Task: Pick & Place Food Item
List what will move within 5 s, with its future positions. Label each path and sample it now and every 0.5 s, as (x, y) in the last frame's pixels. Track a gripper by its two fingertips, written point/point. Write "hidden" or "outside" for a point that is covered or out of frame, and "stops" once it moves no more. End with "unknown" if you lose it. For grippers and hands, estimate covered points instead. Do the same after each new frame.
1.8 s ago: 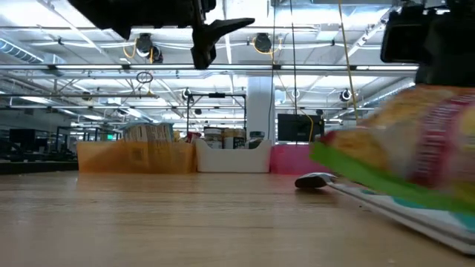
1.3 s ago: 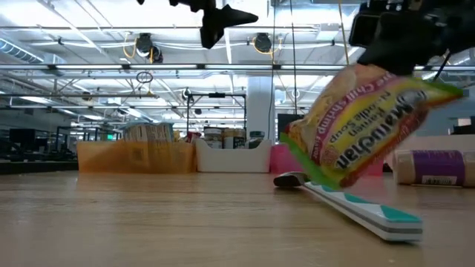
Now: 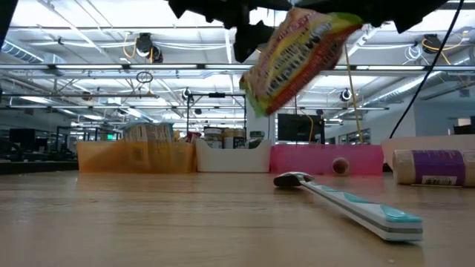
Maruchan ramen packet: (298, 59) (296, 65) (294, 62) (292, 59) (288, 56) (287, 59) (286, 51) (266, 27) (224, 9) (185, 42) (147, 74)
robot's left gripper: (284, 36)/(286, 7) (290, 36)/(289, 6) (284, 40)/(281, 9) (284, 38)/(281, 9) (283, 26)/(283, 19) (284, 22)/(284, 21) (281, 23)/(281, 23) (275, 1)/(275, 1) outside (186, 12)/(186, 12) (157, 55)/(157, 55)
robot's right gripper: (297, 17)/(297, 17) (293, 14)/(293, 14) (294, 16)/(294, 16) (290, 10)/(290, 10) (291, 11)/(291, 11) (291, 12)/(291, 12) outside/(288, 15) outside/(289, 16) (292, 5)/(290, 26) stops

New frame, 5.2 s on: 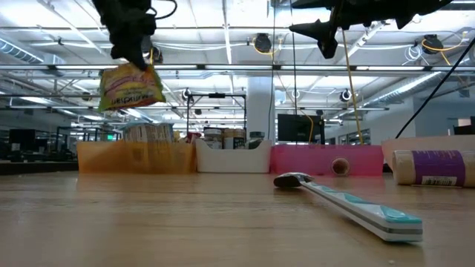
Maruchan ramen packet: (131, 88) (133, 111) (130, 125) (130, 130) (127, 136) (123, 139) stops
robot's left gripper: (147, 69)/(147, 69) (147, 92)/(147, 92) (145, 109)/(145, 109) (144, 114)/(146, 112) (142, 109)/(148, 106) (162, 75)/(170, 68) (182, 53)/(190, 41) (213, 11)/outside outside outside outside
robot's right gripper: (291, 8)/(289, 28) (291, 8)/(290, 28) (292, 11)/(290, 31) (292, 12)/(290, 32) (292, 12)/(290, 32) (292, 12)/(290, 32) (292, 10)/(290, 31) outside/(292, 23) outside/(322, 10) (416, 56)/(392, 72) (404, 108)/(379, 118)

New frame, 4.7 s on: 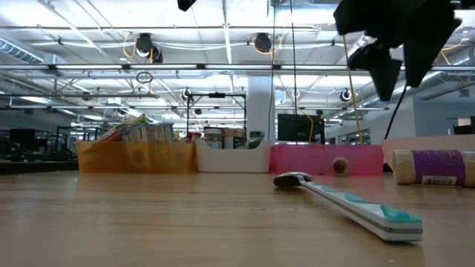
spice bottle with purple label: (442, 168) (442, 168) (442, 168) (445, 168) (453, 168) (458, 168) stops
robot's left gripper: outside (232, 2)/outside (232, 1)/outside (232, 2)/outside (232, 2)/outside (232, 2)/outside (232, 2)/outside (232, 2)/outside (231, 1)/outside outside outside
robot's right gripper: (413, 83)/(389, 96) (412, 119)/(383, 127) (431, 147)/(403, 147) (428, 163)/(403, 162) (419, 161)/(403, 163) (412, 161)/(397, 163) (378, 86)/(364, 108) (377, 53)/(345, 47) (354, 48)/(336, 49) outside/(369, 10) (461, 60)/outside

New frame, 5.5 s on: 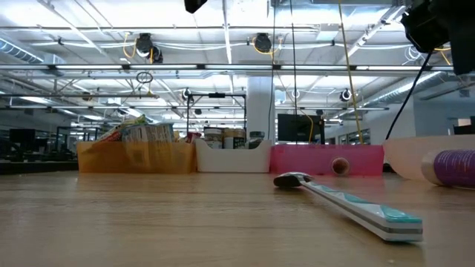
robot's left gripper: outside outside outside (236, 1)/outside (236, 2)/outside (235, 2)/outside (236, 2)/outside stops
robot's right gripper: (464, 77)/outside (452, 67)/outside (469, 79)/outside outside outside outside outside (412, 82)/(431, 115) (405, 92)/(377, 116) (414, 104)/(371, 118) (453, 130)/(396, 139)

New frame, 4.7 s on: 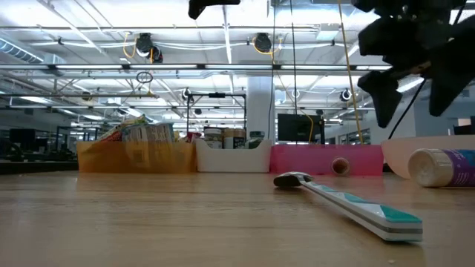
spice bottle with purple label: (450, 168) (450, 168) (450, 168) (448, 168) (422, 136) (381, 96) (332, 53) hidden hidden hidden hidden
robot's left gripper: (239, 2)/outside (239, 2)/outside (239, 2)/outside (239, 3)/outside (238, 3)/outside outside outside outside outside outside outside
robot's right gripper: (425, 111)/(380, 124) (456, 152)/(398, 153) (459, 179)/(404, 174) (450, 179)/(411, 175) (436, 171)/(413, 171) (350, 94)/(337, 100) (299, 41)/(297, 47) outside outside outside outside

